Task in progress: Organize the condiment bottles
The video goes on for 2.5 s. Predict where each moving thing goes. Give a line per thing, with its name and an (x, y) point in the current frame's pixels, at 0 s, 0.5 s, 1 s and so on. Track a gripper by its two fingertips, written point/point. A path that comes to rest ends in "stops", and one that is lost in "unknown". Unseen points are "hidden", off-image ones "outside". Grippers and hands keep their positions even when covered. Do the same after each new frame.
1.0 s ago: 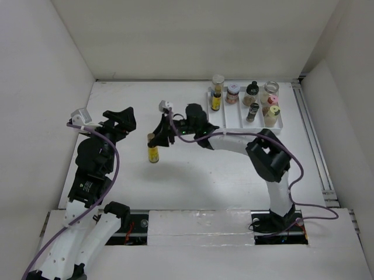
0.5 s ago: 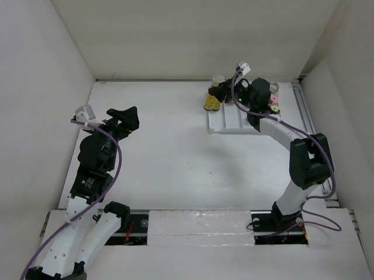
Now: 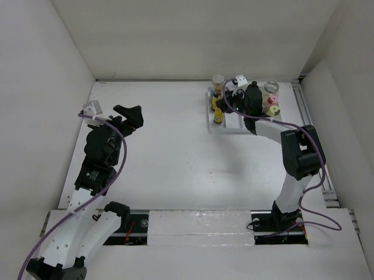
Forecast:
robot's left gripper: (120, 115)/(139, 106) (122, 115)/(141, 106) (128, 114)/(147, 107) (134, 112)/(154, 109) (139, 111)/(158, 110) (141, 111)/(159, 112)
robot's right gripper: (216, 102)/(221, 100) (212, 104)/(222, 100) (215, 88)/(232, 82) (212, 97)/(231, 80) (224, 107)/(244, 92) (204, 149)/(213, 122)

